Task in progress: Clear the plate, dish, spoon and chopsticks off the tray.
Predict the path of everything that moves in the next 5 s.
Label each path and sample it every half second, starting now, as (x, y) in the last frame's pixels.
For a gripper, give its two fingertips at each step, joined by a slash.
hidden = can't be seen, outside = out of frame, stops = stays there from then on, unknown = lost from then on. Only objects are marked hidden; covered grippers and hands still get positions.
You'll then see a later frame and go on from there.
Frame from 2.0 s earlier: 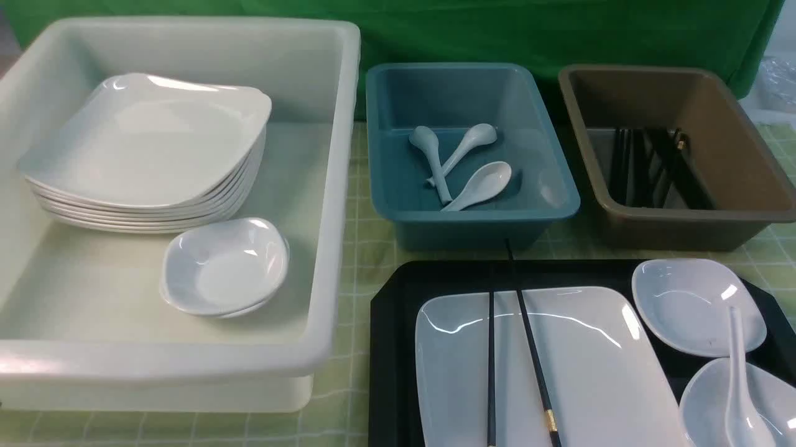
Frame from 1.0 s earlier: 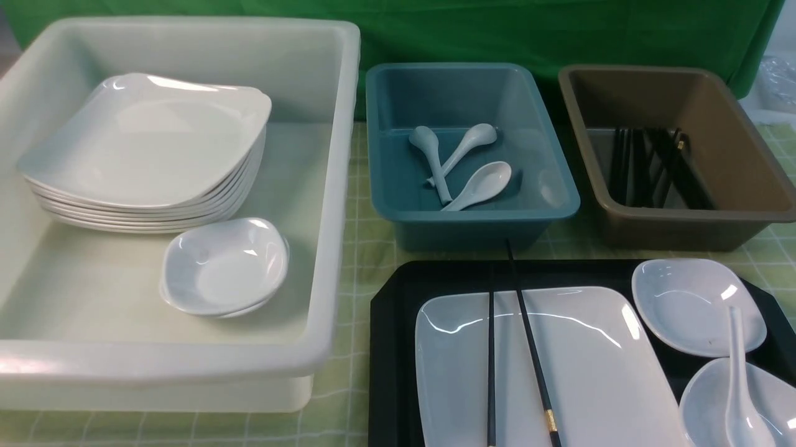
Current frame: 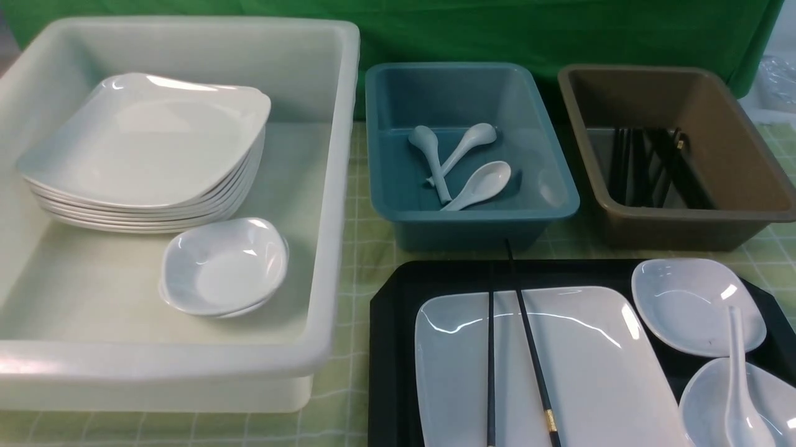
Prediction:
white soup spoon: (744, 392) (744, 392) (744, 392) (744, 392) (744, 392) (748, 382) (698, 284) (587, 149) (530, 157) (474, 165) (451, 168)
robot's left gripper: outside outside (64, 307)/(66, 307) (96, 306)/(98, 306) (331, 355)/(331, 355) (481, 387)/(481, 387) (514, 317)/(514, 318) (422, 157)/(422, 157) (418, 303)/(418, 304) (380, 331)/(381, 331) (318, 399)/(319, 399)
robot's right gripper: outside outside (794, 346)/outside (767, 318)/outside (702, 325)/(748, 330) (715, 328)/(731, 329) (723, 213)/(739, 216) (526, 23)/(540, 25) (458, 88)/(487, 92) (561, 128)/(581, 122) (490, 305)/(551, 281)

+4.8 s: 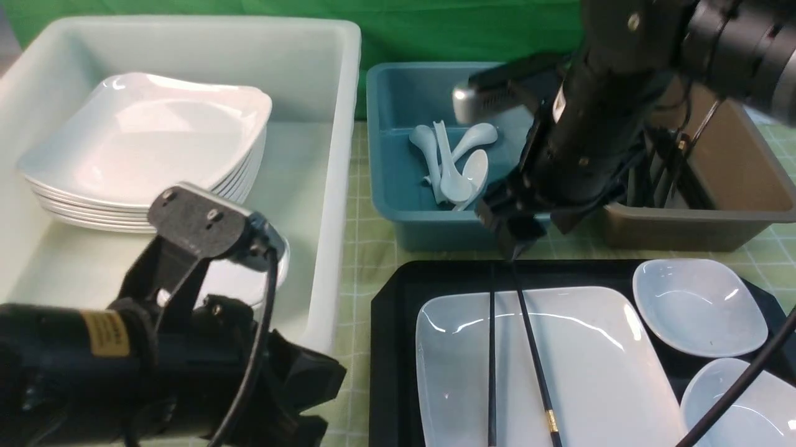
black chopstick with gold band: (491, 360) (491, 360) (513, 371) (538, 281) (623, 116) (659, 107) (645, 166) stops
black chopstick with gold band: (534, 353) (534, 353) (527, 366) (541, 277) (628, 110) (667, 104) (654, 166) stops
robot's left gripper: (338, 384)/(338, 384) (315, 400)/(315, 400) (318, 402)/(319, 402) (320, 391)/(320, 391) (427, 245)/(427, 245) (465, 384)/(465, 384) (442, 320)/(442, 320) (447, 297)/(456, 301) (427, 297)/(469, 320) (550, 271)/(551, 271) (610, 272)/(611, 272)
robot's right gripper: (504, 252)/(557, 230) (479, 344)/(538, 321) (501, 361)/(513, 356) (511, 331)/(522, 325) outside (652, 79)/(683, 81) (707, 110)/(710, 110) (687, 345)/(690, 343) (742, 355)/(745, 354) outside outside

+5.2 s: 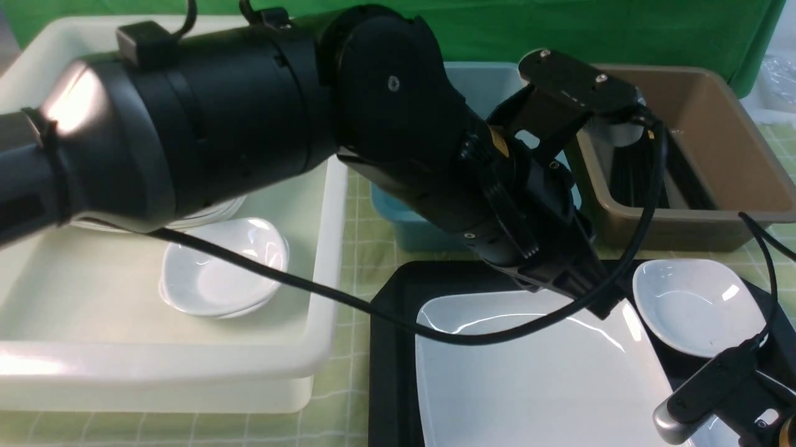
small white dish: (744, 410) (630, 321) (475, 212) (320, 103) (227, 200) (233, 257) (220, 264) stops
robot's left gripper: (593, 282)/(593, 282) (571, 284)/(571, 284) (389, 158)/(390, 158) (94, 164)/(94, 164) (37, 299)/(37, 299) (30, 282)/(30, 282) (81, 269)/(81, 269) (239, 289)/(240, 289) (427, 307)/(427, 307) (481, 293)/(481, 293) (478, 295)/(478, 295)
robot's right gripper: outside outside/(777, 444) (701, 225)/(709, 220) (306, 124)/(312, 118) (224, 229)/(228, 223) (215, 258)/(241, 231) (453, 86)/(456, 83) (737, 257)/(747, 252) (709, 363)/(743, 346) (686, 354)/(717, 336) (674, 350)/(703, 327)

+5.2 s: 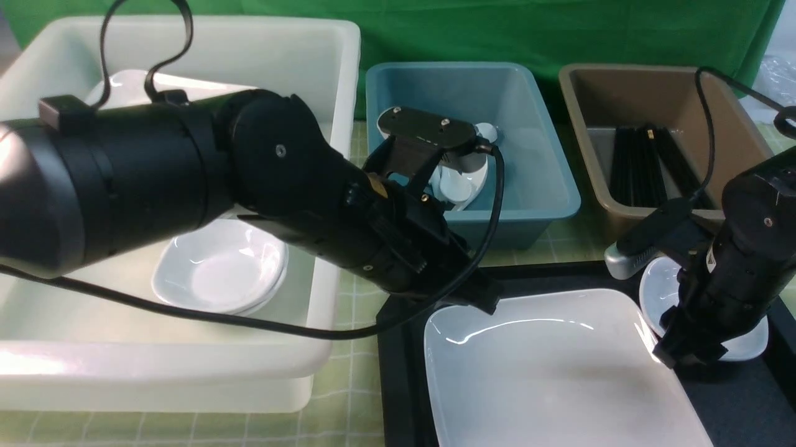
small white dish: (704, 308) (701, 306) (663, 270) (491, 153) (208, 159) (221, 248) (211, 262) (218, 260) stops
robot's left gripper: (476, 299)/(477, 299) (474, 307)/(475, 307) (463, 276)/(463, 276) (228, 125)/(228, 125) (46, 300)/(46, 300) (32, 367)/(32, 367) (15, 349)/(15, 349) (3, 343)/(4, 343) (34, 398)/(34, 398) (34, 395)/(35, 395) (34, 389)/(34, 389)
robot's right gripper: (681, 356)/(709, 331) (676, 352)/(696, 336) (657, 293)/(663, 289) (460, 150)/(466, 146) (183, 181)/(189, 175) (198, 255)/(203, 249) (212, 264)/(242, 226) (515, 56)/(517, 53) (730, 270)/(741, 272) (600, 315)/(642, 319) (599, 321)/(620, 319)

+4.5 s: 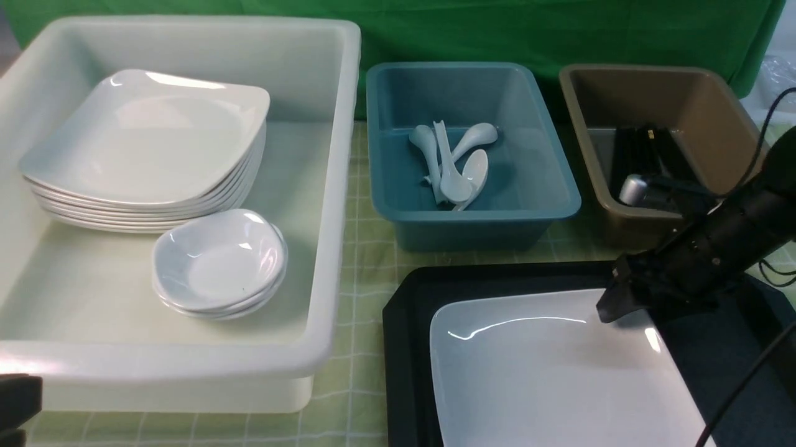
large white square plate: (565, 379) (561, 373) (500, 284) (400, 142) (284, 26) (180, 56) (161, 93) (159, 120) (155, 147) (153, 153) (149, 152)
robot's left gripper: (34, 395)/(35, 395) (34, 389)/(34, 389) (32, 382)/(32, 382) outside (40, 149)/(40, 149) (26, 116)/(26, 116) (38, 149)/(38, 149) (38, 151)/(38, 151) (39, 153)/(39, 153) (144, 174)/(144, 174) (288, 151)/(288, 151)
robot's right gripper: (600, 315)/(642, 319) (599, 321)/(620, 319) (663, 219)/(668, 217) outside outside outside (262, 6)/(268, 7) (261, 14)/(277, 16) (253, 16)/(278, 17) (360, 57)/(362, 55) outside

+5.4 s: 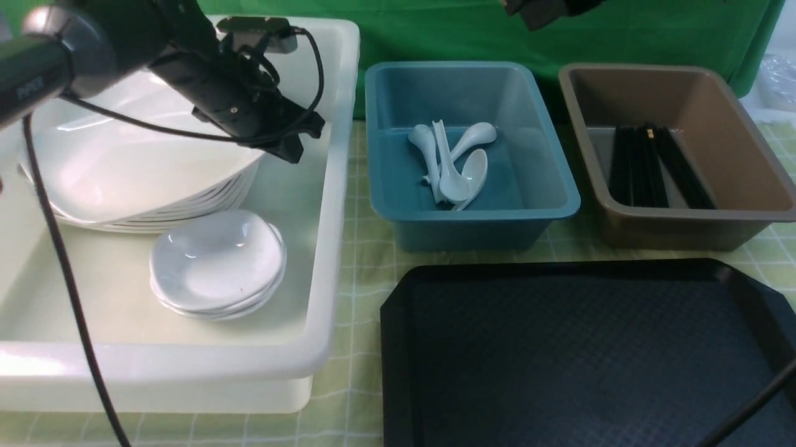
robot's left gripper: (306, 162)/(307, 162) (292, 83)/(292, 83) (276, 53)/(276, 53) (130, 47)/(131, 47) (56, 320)/(56, 320) (53, 331)/(54, 331) (46, 330)/(46, 330) outside outside stops
robot's right gripper: (529, 22)/(531, 21) (467, 39)/(470, 38) outside outside outside outside outside stops

